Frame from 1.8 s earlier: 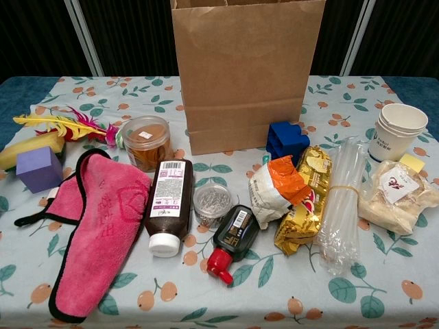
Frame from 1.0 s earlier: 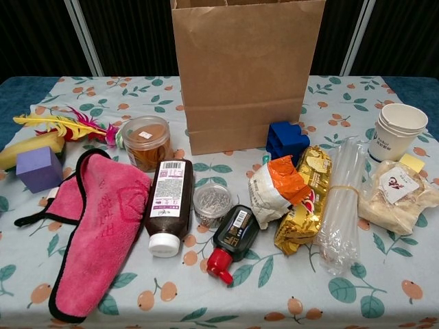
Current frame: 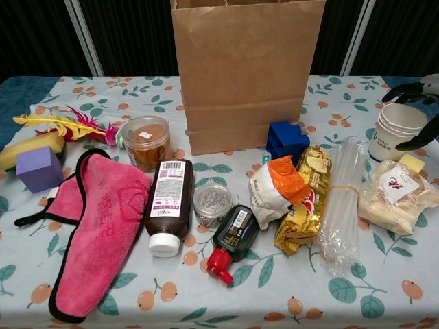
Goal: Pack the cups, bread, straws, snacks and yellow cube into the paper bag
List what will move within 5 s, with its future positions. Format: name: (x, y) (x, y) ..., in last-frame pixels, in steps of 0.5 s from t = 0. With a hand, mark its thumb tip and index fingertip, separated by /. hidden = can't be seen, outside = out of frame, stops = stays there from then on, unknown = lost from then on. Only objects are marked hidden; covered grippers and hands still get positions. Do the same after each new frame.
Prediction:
bread in clear wrapper: (396, 197) (396, 197) (396, 197) (396, 197) (396, 197) (396, 197) (396, 197) (396, 197) (390, 195) (397, 170) hidden
bundle of clear straws: (342, 206) (342, 206) (342, 206) (342, 206) (342, 206) (342, 206) (342, 206) (342, 206) (341, 204) (346, 192) (366, 187)
five-fingered robot hand: (396, 147)/(383, 100) (397, 129)/(388, 97) outside outside outside outside (438, 185)/(432, 132) (425, 213)/(400, 143) (409, 222)/(377, 159) (413, 192)/(388, 147) outside

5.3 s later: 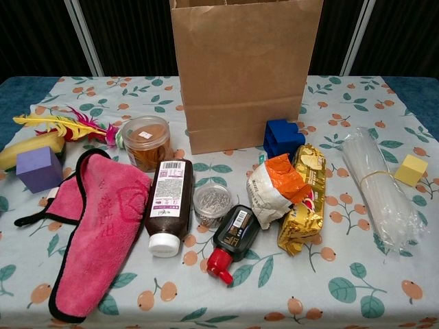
five-fingered robot hand: outside outside outside outside outside outside outside outside (438, 177)/(387, 145) (417, 190)/(357, 160) (413, 198)/(351, 175)

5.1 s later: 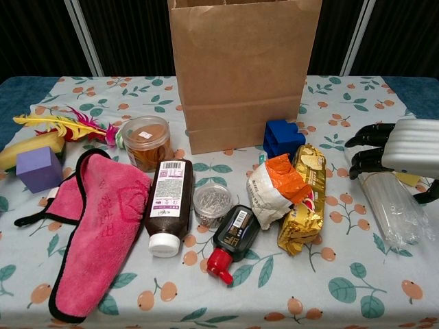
bundle of clear straws: (385, 191) (387, 150) (388, 110) hidden hidden hidden hidden hidden hidden hidden hidden
five-fingered robot hand: (413, 199)/(351, 178) (417, 160)/(363, 142) (422, 121)/(371, 104) outside outside outside outside outside outside (364, 174)/(306, 125) (308, 197)/(264, 162)

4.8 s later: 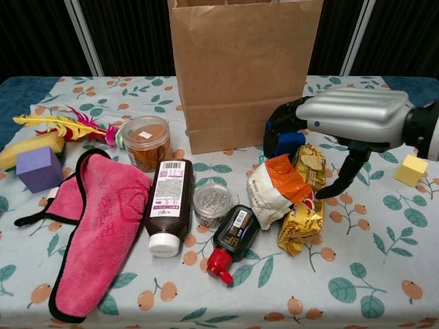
orange and white snack bag: (275, 188) (274, 188) (264, 173) (236, 75) hidden hidden (221, 2) hidden hidden hidden hidden
five-fingered robot hand: (316, 195)/(268, 156) (296, 199)/(259, 171) (283, 178)/(280, 160) (264, 87)/(283, 71) outside outside outside outside (391, 116)/(359, 84) (368, 177)/(302, 153) (328, 192)/(269, 170)

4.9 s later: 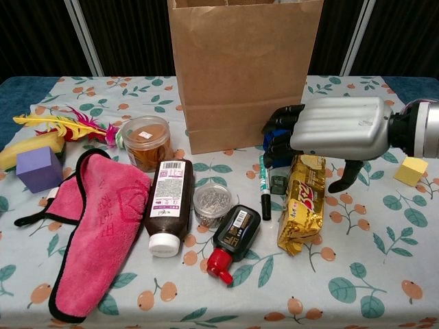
gold biscuit packet: (304, 199) (304, 199) (287, 184) (182, 29) hidden hidden hidden hidden hidden hidden hidden
five-fingered robot hand: (329, 190)/(268, 167) (321, 200)/(274, 184) (305, 186)/(273, 169) (215, 53)/(195, 17) outside outside outside outside outside outside (437, 169)/(410, 137)

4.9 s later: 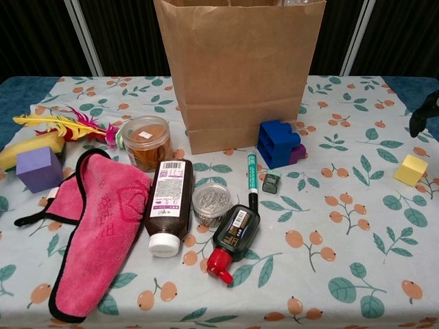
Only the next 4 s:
yellow cube: (411, 170) (411, 170) (411, 170) (411, 169) (407, 159) hidden hidden hidden hidden
five-fingered robot hand: (438, 168)/(414, 135) (430, 174)/(397, 143) (426, 179)/(392, 152) (425, 181)/(401, 160) (414, 169)/(399, 151) outside outside outside outside

